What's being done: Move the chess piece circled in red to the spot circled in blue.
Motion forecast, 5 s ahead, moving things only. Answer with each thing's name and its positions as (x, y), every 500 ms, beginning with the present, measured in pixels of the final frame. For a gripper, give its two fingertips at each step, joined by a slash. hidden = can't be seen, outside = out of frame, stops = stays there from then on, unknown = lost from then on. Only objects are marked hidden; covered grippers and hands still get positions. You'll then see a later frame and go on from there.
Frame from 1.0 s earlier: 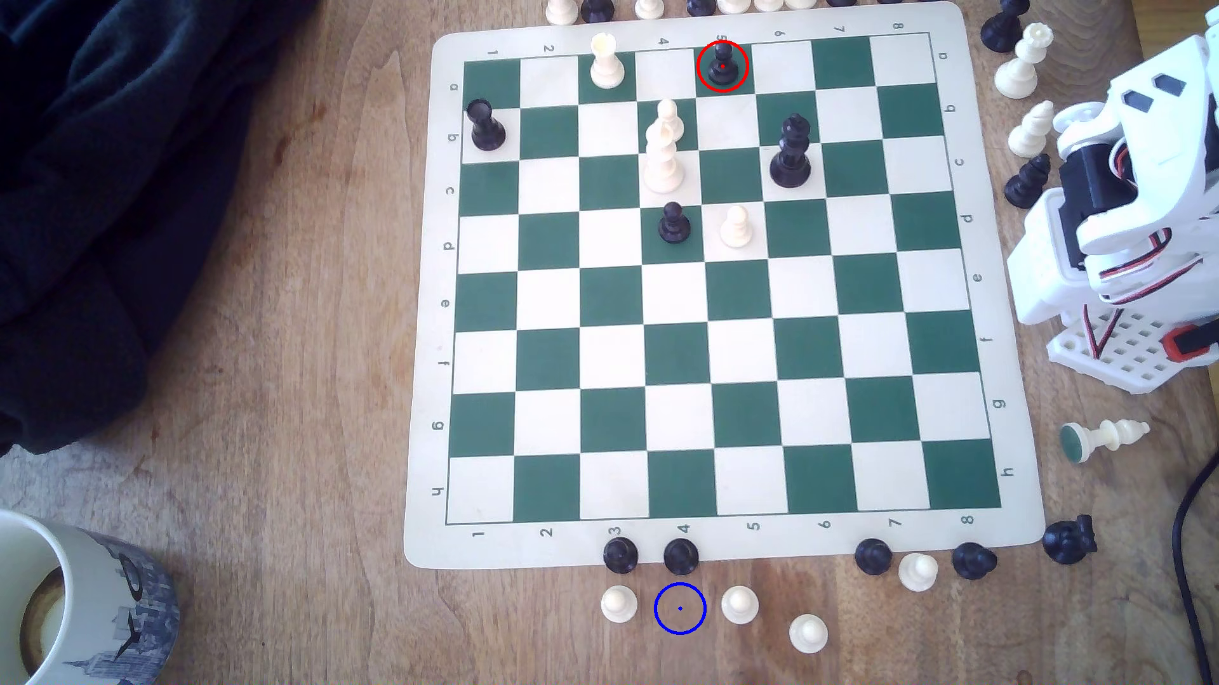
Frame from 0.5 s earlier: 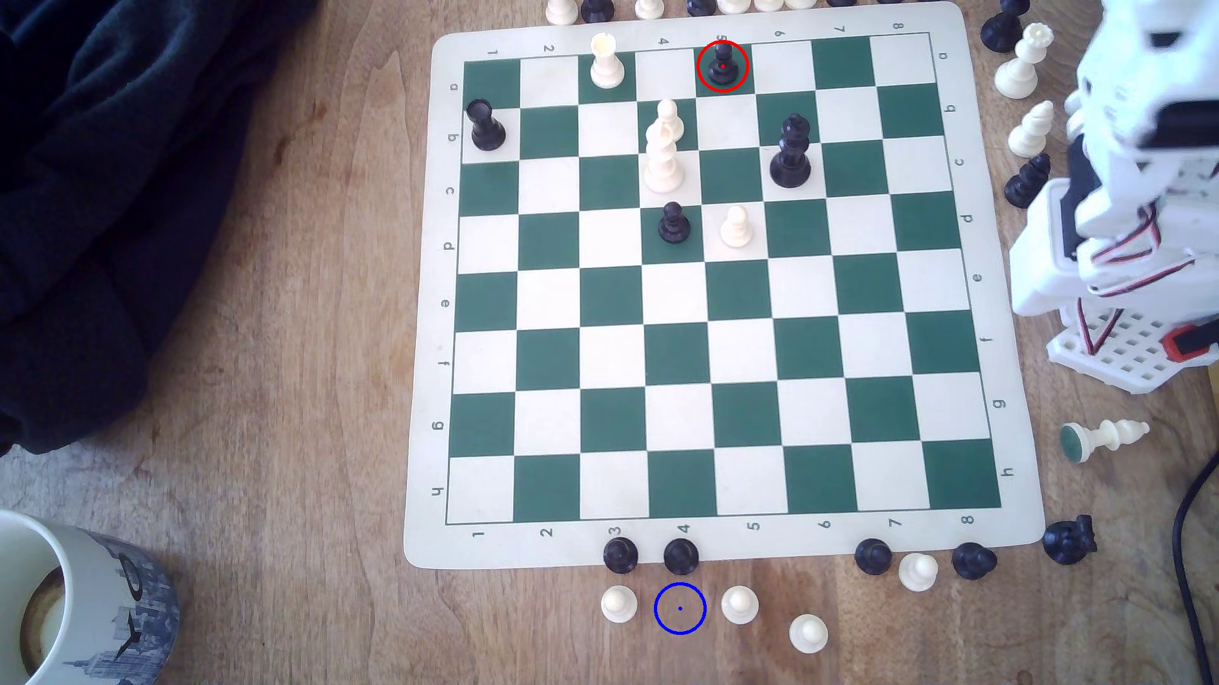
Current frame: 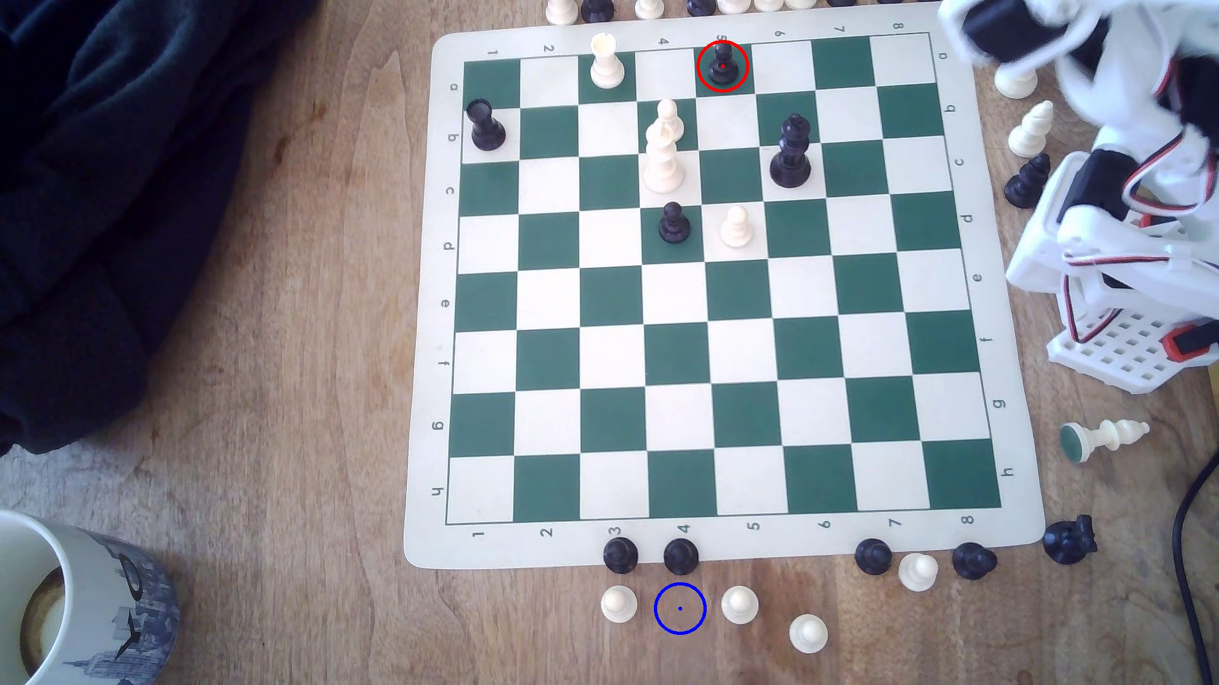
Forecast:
black pawn: (722, 65) (722, 65) (722, 65) (722, 65) (722, 65) (722, 65) (722, 65) (722, 65) (720, 62) (714, 101) (703, 201)
gripper: outside outside (746, 21)/(757, 34) (756, 71)/(769, 82) (746, 65)/(764, 82) (732, 74)/(750, 90) (722, 56)/(740, 73) (710, 58)/(727, 75) (709, 58)/(717, 66) (704, 19)/(712, 27) (695, 176)/(707, 181)

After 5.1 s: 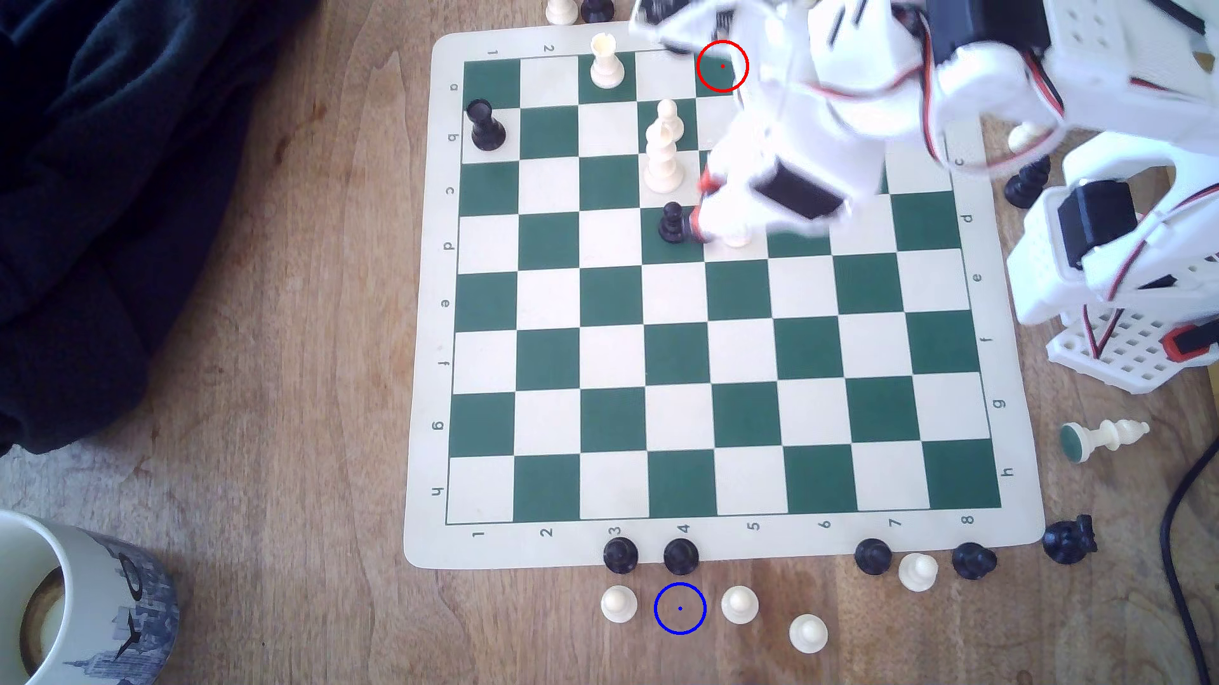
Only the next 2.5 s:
black pawn: (701, 221) (709, 535) hidden hidden hidden hidden
gripper: (698, 224)/(711, 227) (712, 550)/(723, 544) (707, 642)/(717, 635) (673, 622)/(683, 615) (671, 614)/(681, 608) (671, 619)/(697, 601)

